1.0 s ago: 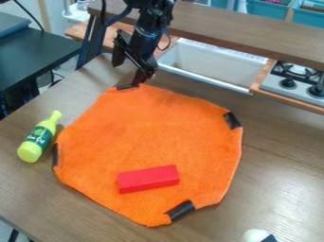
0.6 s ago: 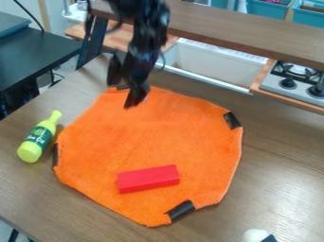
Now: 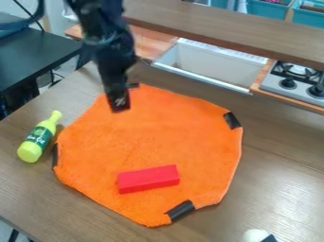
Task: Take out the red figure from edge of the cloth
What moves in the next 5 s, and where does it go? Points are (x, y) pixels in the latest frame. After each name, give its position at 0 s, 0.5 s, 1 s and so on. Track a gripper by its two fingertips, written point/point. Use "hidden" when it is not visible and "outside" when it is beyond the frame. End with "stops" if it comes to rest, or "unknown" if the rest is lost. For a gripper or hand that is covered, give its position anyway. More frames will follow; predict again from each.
red rectangular block: (148, 179) (148, 179) (148, 179) (148, 179) (148, 179) (148, 181) (148, 173) (169, 160) (200, 158) (235, 160) (255, 165)
black robot gripper: (121, 111)/(117, 89) (126, 158)/(123, 133) (133, 180)/(132, 156) (142, 188)/(140, 163) (146, 195)/(144, 169) (146, 196)/(145, 175) (146, 183)/(145, 167) (169, 170)/(163, 155) (207, 167)/(193, 152) (247, 170)/(226, 158) (267, 173)/(244, 162)

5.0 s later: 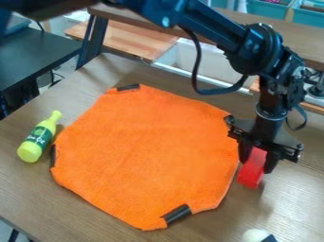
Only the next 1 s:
red rectangular block: (255, 165) (262, 166) (260, 164)
black robot gripper: (267, 173)/(244, 162) (276, 173)/(248, 163) (273, 165)/(236, 152)

